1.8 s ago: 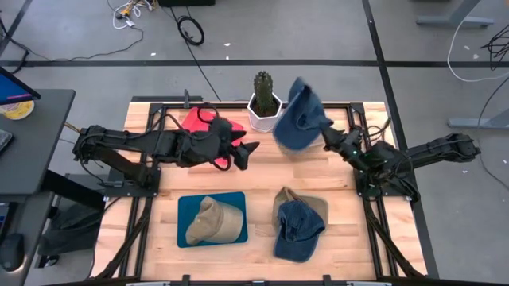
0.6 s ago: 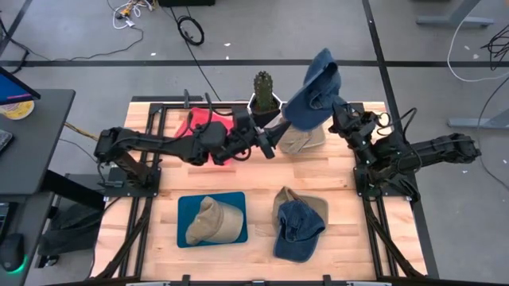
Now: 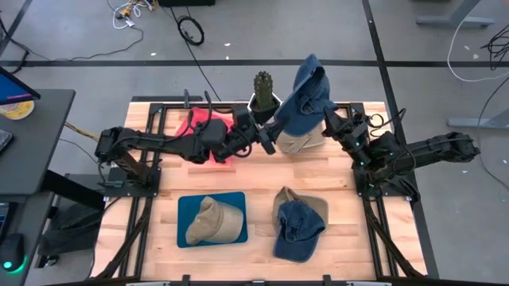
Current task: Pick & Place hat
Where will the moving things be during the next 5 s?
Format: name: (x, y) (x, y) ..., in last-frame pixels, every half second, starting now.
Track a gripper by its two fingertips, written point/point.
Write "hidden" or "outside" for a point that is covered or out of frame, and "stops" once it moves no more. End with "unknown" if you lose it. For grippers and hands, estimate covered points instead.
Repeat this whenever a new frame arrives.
blue denim cap: (307, 98) (309, 95) (306, 87) (296, 80) (259, 83) (225, 92) (211, 101) (232, 130) (240, 154) (212, 133) (196, 126)
robot's left gripper: (280, 107)/(289, 116) (284, 111)/(285, 113) (285, 112)/(285, 112) (263, 93)/(263, 93) (220, 96)/(221, 97) (195, 106)/(196, 107) (179, 110)/(180, 110) (207, 137)/(207, 137) (220, 153)/(221, 153) (198, 130)/(198, 131) (185, 121)/(185, 121)
robot's right gripper: (324, 108)/(324, 108) (326, 105)/(326, 105) (326, 106)/(324, 106) (321, 122)/(311, 120) (310, 131)/(303, 129) (307, 134)/(300, 132) (304, 135)/(299, 134) (304, 135)/(299, 134) (302, 137)/(297, 137) stops

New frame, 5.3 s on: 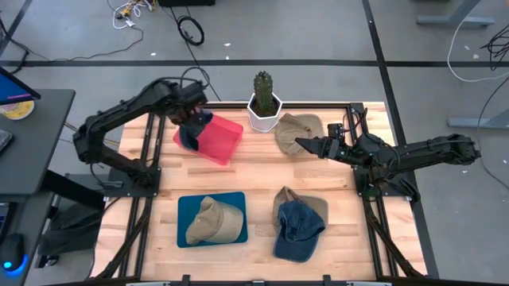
blue denim cap: (193, 129) (194, 132) (192, 131) (192, 131) (194, 132) (195, 133) (197, 132) (202, 136) (208, 142) stops
robot's left gripper: (185, 121)/(186, 121) (188, 123)/(189, 123) (187, 120)/(188, 120) (189, 121)/(189, 121) (191, 122)/(191, 122) (192, 121)/(193, 122) (192, 121)/(199, 127) (199, 131)/(211, 141) (205, 136)/(215, 145) (215, 109)/(223, 122) (233, 114)/(230, 135)
robot's right gripper: (299, 140)/(295, 139) (299, 140)/(295, 140) (298, 141)/(295, 140) (298, 141)/(295, 140) (298, 141)/(295, 140) (298, 141)/(295, 140) (298, 141)/(295, 140) (298, 141)/(295, 140) (297, 141)/(295, 141) (301, 141)/(297, 140) (311, 151)/(304, 149)

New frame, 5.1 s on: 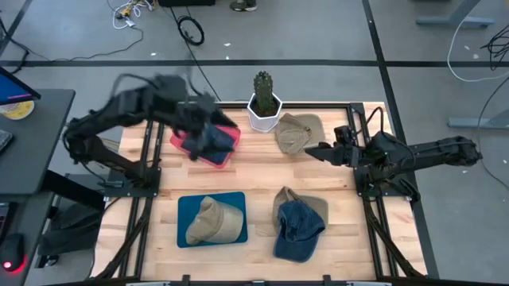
robot's left gripper: (238, 127)/(235, 149) (256, 163)/(256, 184) (263, 159)/(262, 181) (263, 156)/(263, 178) (263, 155)/(263, 177) (264, 154)/(263, 177) (266, 152)/(266, 175) stops
robot's right gripper: (313, 152)/(305, 151) (315, 147)/(316, 143) (329, 130)/(337, 130) (319, 141)/(332, 143) (318, 141)/(330, 147) (322, 140)/(333, 148) (324, 137)/(334, 146) (322, 135)/(332, 144) (318, 135)/(327, 143) (314, 137)/(323, 145) (315, 135)/(323, 142)

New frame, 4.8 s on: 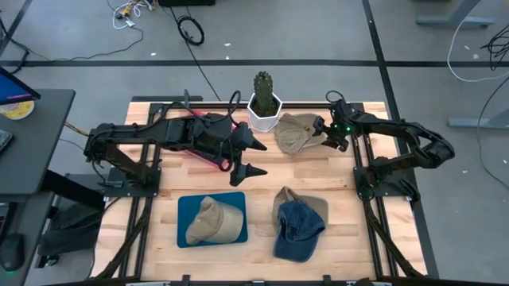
tan cap: (299, 132) (297, 130) (299, 130) (307, 110) (322, 84) (335, 92) (344, 98) (347, 101) (355, 103) (338, 108) (325, 112)
robot's left gripper: (267, 149)/(267, 172) (267, 149)/(267, 172) (267, 150)/(267, 172) (267, 149)/(267, 172) (267, 148)/(268, 171) (278, 130)/(279, 156) (278, 113)/(283, 140) (278, 105)/(283, 134) (285, 99)/(291, 131) (299, 98)/(306, 126) (299, 99)/(306, 126)
robot's right gripper: (313, 136)/(322, 144) (318, 135)/(323, 139) (320, 129)/(320, 129) (328, 113)/(328, 113) (344, 94)/(344, 94) (361, 91)/(361, 91) (364, 96)/(364, 96) (365, 98)/(365, 98) (372, 98)/(372, 98) (354, 102)/(354, 102) (342, 106)/(342, 106)

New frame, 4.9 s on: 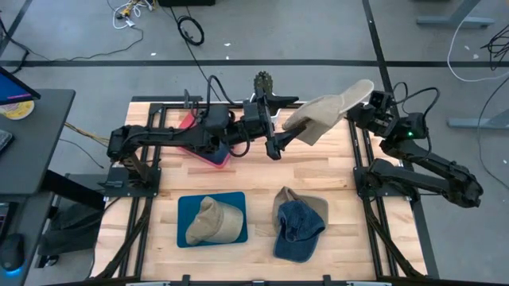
tan cap: (325, 112) (325, 112) (325, 112) (322, 126) (276, 135) (241, 178) (227, 205) (221, 218) (221, 223) (222, 222) (224, 226)
robot's left gripper: (299, 98)/(306, 126) (300, 102)/(305, 122) (302, 110)/(304, 117) (298, 113)/(299, 114) (271, 113)/(271, 114) (242, 158)/(242, 159) (229, 188)/(229, 189) (218, 207)/(217, 208) (223, 214)/(223, 214) (227, 212)/(226, 213) (231, 216)/(230, 216)
robot's right gripper: (343, 105)/(343, 105) (340, 107)/(340, 107) (344, 105)/(344, 104) (348, 106)/(341, 104) (353, 125)/(335, 119) (340, 125)/(327, 121) (332, 125)/(321, 123) stops

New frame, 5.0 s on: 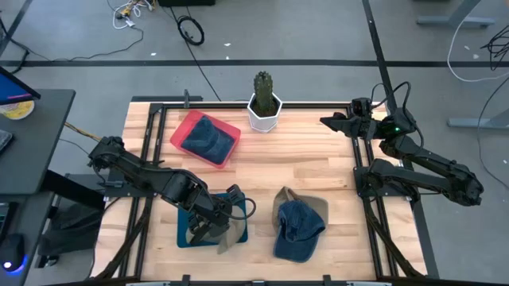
tan cap: (224, 226) (224, 225) (224, 223) (224, 222) (222, 221) (216, 220) (216, 220) (214, 220) stops
robot's left gripper: (231, 216)/(230, 216) (231, 215)/(230, 216) (236, 212)/(235, 212) (238, 210)/(237, 210) (230, 202)/(229, 203) (223, 210)/(222, 210) (207, 211)/(207, 212) (208, 211)/(207, 220) (200, 204)/(201, 225) (194, 206)/(189, 229) (211, 197)/(228, 210)

